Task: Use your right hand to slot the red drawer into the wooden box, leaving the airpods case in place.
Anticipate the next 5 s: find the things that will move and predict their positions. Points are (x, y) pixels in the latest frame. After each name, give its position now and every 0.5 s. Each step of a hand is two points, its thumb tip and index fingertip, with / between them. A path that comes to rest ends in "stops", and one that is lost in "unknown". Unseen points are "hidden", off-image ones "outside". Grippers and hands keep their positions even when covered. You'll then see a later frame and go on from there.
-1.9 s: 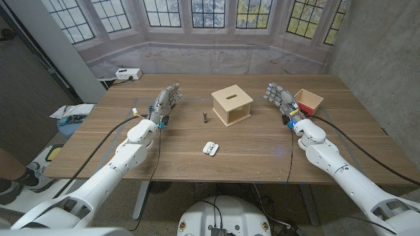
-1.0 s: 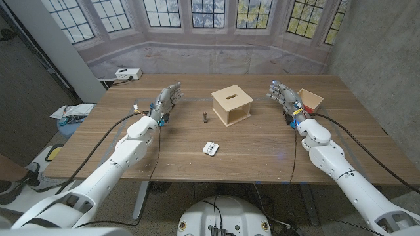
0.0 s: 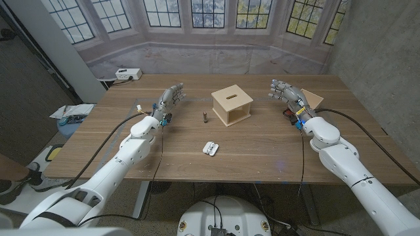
left robot hand: (175, 88)/(182, 84) (176, 87)/(184, 82) (178, 87)/(186, 82) (180, 86)/(188, 82) (182, 86)/(190, 82) stops
right robot hand: (277, 87)/(272, 81) (274, 87)/(271, 80) (274, 87)/(271, 81) (277, 87)/(276, 81) (282, 87)/(282, 82) (287, 89)/(287, 84) (291, 91)/(291, 87) (294, 94)/(295, 90) (296, 96)/(298, 92) (296, 99)/(299, 94) (294, 101)/(299, 95)

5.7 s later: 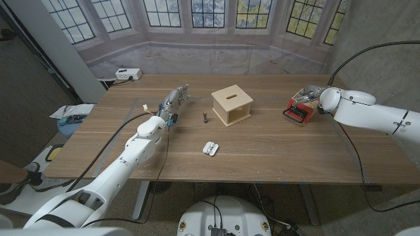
red-fronted wooden drawer with black handle: (304, 106) (304, 106) (304, 106) (304, 106) (303, 106) (300, 105) (299, 105) (298, 104) (297, 102) (294, 100) (291, 103)
right robot hand: (293, 104)/(299, 98) (293, 105)/(299, 98) (294, 107)/(300, 99) (295, 107)/(300, 100) (294, 107)/(299, 100) (292, 107)/(297, 100) (291, 107)/(296, 100) (291, 106)/(296, 100) (290, 105)/(294, 99) (288, 104)/(292, 97) (285, 107)/(289, 99)

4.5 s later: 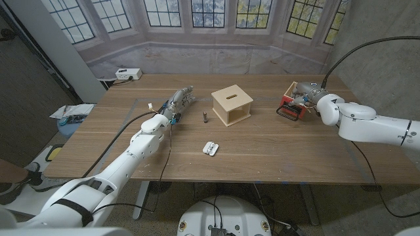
red-fronted wooden drawer with black handle: (295, 100) (291, 103) (289, 104) (287, 106) (286, 108) (284, 111) (281, 115) (277, 118) (272, 118) (265, 119) (260, 121)
left robot hand: (185, 90)/(192, 87) (184, 90)/(192, 86) (184, 87)/(191, 84) (185, 85)/(193, 81) (187, 84)/(196, 80) (191, 83)/(201, 80) (194, 83)/(205, 81) (196, 83)/(208, 81) (198, 82)/(209, 82) (199, 82)/(211, 83) (201, 83)/(214, 84)
right robot hand: (288, 104)/(293, 97) (285, 107)/(289, 99) (283, 109)/(286, 100) (283, 110)/(285, 102) (282, 113)/(283, 104) (280, 117)/(280, 108) (277, 121)/(277, 112) (275, 124)/(273, 115) (271, 126)/(269, 117) (267, 127)/(263, 119) (263, 129)/(259, 122)

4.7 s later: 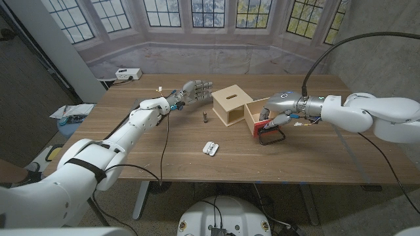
red-fronted wooden drawer with black handle: (262, 119) (259, 122) (257, 126) (256, 129) (254, 129) (252, 129) (251, 128) (250, 127) (251, 126) stops
left robot hand: (199, 83)/(212, 83) (202, 83)/(215, 84) (205, 83)/(218, 85) (207, 84)/(220, 86) (207, 85)/(220, 87) (207, 86)/(220, 88) (207, 86)/(220, 88) (207, 87)/(220, 88) (207, 87)/(220, 89) stops
right robot hand: (264, 128)/(261, 120) (262, 130)/(258, 123) (261, 133)/(258, 126) (261, 136)/(257, 129) (260, 137)/(256, 130) (258, 137)/(254, 130) (257, 136)/(254, 129) (257, 135)/(254, 129) (259, 134)/(255, 127) (260, 133)/(256, 126) (262, 132)/(257, 126)

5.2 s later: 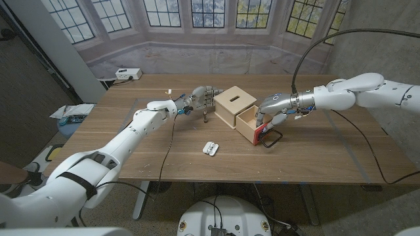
red-fronted wooden drawer with black handle: (253, 124) (253, 123) (252, 122) (250, 120) (247, 119) (245, 117) stops
right robot hand: (262, 131)/(258, 125) (263, 130)/(259, 124) (262, 129)/(258, 122) (261, 127)/(257, 121) (258, 125)/(254, 119) (254, 124)/(250, 118) (253, 123)/(249, 117) (254, 123)/(250, 117) (255, 122)/(250, 118) (255, 121)/(250, 117) (258, 117)/(253, 114)

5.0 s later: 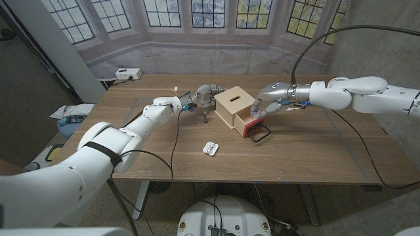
right robot hand: (258, 117)/(253, 114) (255, 109)/(249, 106) (256, 110)/(251, 106) (257, 111)/(253, 108) (258, 113)/(255, 109) (259, 115)/(256, 112) (261, 118)/(258, 115) (260, 119)/(259, 116) (259, 123)/(259, 119) (258, 125)/(258, 121) (257, 126)/(258, 121)

